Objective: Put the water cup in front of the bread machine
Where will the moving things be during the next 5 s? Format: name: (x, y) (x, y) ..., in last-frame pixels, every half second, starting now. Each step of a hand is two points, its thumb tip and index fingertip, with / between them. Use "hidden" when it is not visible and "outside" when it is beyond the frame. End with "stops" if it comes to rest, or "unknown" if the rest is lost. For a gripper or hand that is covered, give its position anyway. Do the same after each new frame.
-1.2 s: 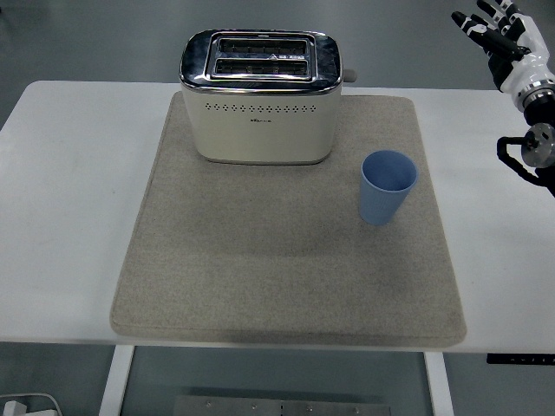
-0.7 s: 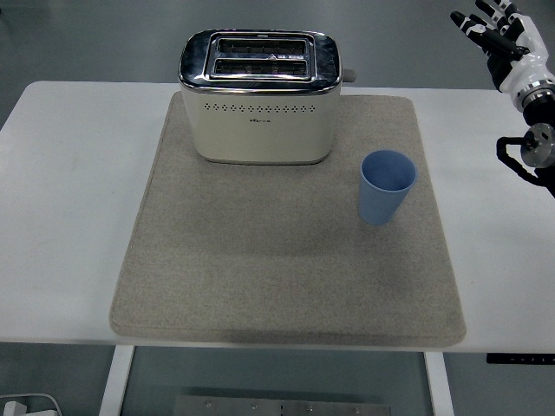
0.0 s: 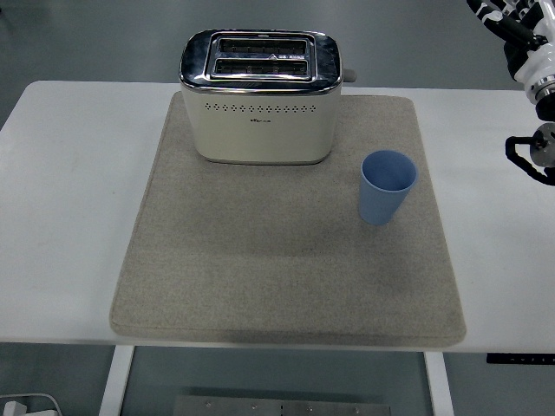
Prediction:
blue plastic cup: (386, 186) (386, 186) (386, 186) (386, 186) (386, 186) (386, 186) (386, 186) (386, 186) (386, 186) (382, 184) (375, 175)
black and white robot hand: (469, 0)/(505, 0) (479, 0)/(512, 0) (469, 5)/(501, 0) (451, 42)/(478, 13) (437, 119)/(453, 60) (429, 188)/(434, 125) (416, 205)/(418, 143) (403, 204)/(407, 144) (386, 207)/(389, 150) (374, 206)/(378, 151) (366, 195)/(373, 142)

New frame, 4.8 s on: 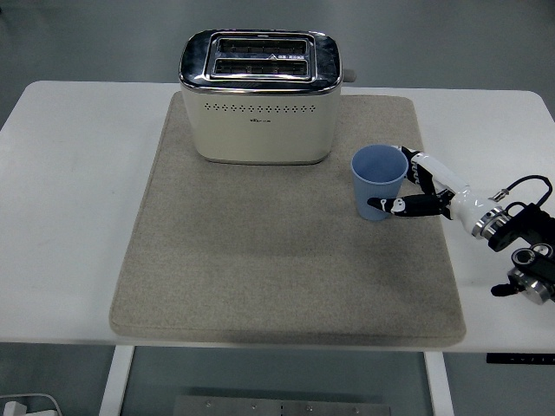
blue plastic cup: (378, 180) (372, 169) (315, 160) (267, 160) (249, 163) (251, 174) (261, 183) (262, 186) stops
black and white robot hand: (369, 202)/(375, 148) (363, 187)/(371, 134) (305, 179)/(316, 124) (257, 178)/(267, 123) (240, 181)/(247, 128) (241, 194)/(243, 136) (249, 191)/(253, 129) (274, 180)/(277, 116) (327, 158)/(331, 93) (381, 118)/(394, 58) (413, 58)/(441, 17)

